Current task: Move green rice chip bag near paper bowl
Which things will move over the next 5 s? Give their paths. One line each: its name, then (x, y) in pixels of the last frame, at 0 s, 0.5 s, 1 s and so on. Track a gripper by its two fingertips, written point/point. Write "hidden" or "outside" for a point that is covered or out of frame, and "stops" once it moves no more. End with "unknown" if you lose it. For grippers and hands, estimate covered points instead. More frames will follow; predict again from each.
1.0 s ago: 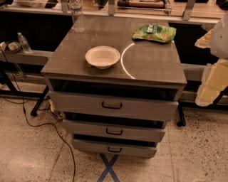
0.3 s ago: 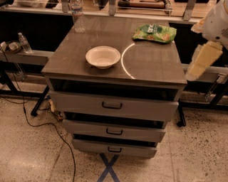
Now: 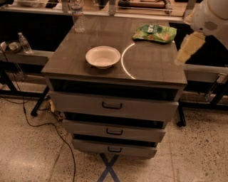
green rice chip bag: (154, 33) (154, 33) (154, 33) (154, 33) (154, 33) (154, 33) (154, 33) (154, 33) (155, 32) (151, 32) (142, 33)
robot gripper: (178, 63)/(185, 20) (165, 54)/(175, 18) (163, 52)/(174, 18) (159, 49)/(174, 20) (158, 45)/(173, 22) (157, 42)/(172, 23) (156, 42)/(170, 25) (157, 42)/(168, 28) (161, 39)/(165, 33) (160, 38)/(162, 34) (153, 36)/(155, 32)

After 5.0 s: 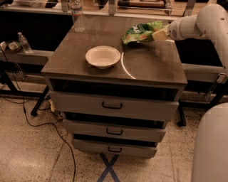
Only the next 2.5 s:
green rice chip bag: (142, 33) (131, 39) (120, 45) (121, 45) (123, 45) (123, 45)
white paper bowl: (103, 57) (96, 60) (89, 63) stops
robot gripper: (153, 36)/(155, 32) (144, 41)/(145, 37) (134, 47)/(135, 42) (135, 48)/(138, 40) (137, 52)/(151, 31) (162, 40)/(181, 24)

